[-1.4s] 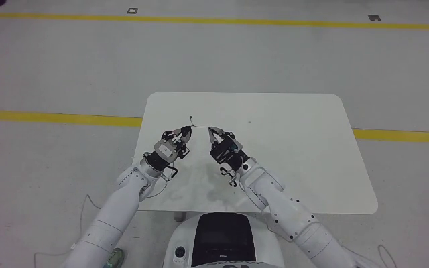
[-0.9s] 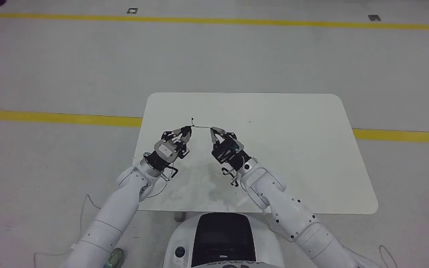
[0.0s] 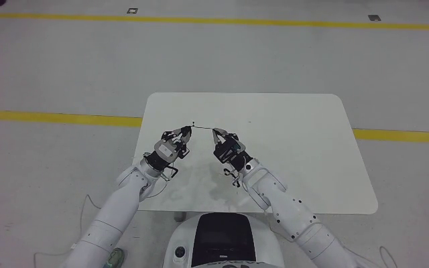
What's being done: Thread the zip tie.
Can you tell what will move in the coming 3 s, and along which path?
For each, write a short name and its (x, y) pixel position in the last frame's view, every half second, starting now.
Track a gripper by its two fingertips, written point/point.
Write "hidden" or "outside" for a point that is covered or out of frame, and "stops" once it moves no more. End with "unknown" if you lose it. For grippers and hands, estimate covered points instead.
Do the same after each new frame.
robot's right gripper: (212, 130)/(213, 130) (214, 130)/(214, 130) (217, 129)/(218, 129) (225, 128)/(225, 128) (212, 142)/(238, 121) (215, 142)/(248, 119) (230, 136)/(265, 115)

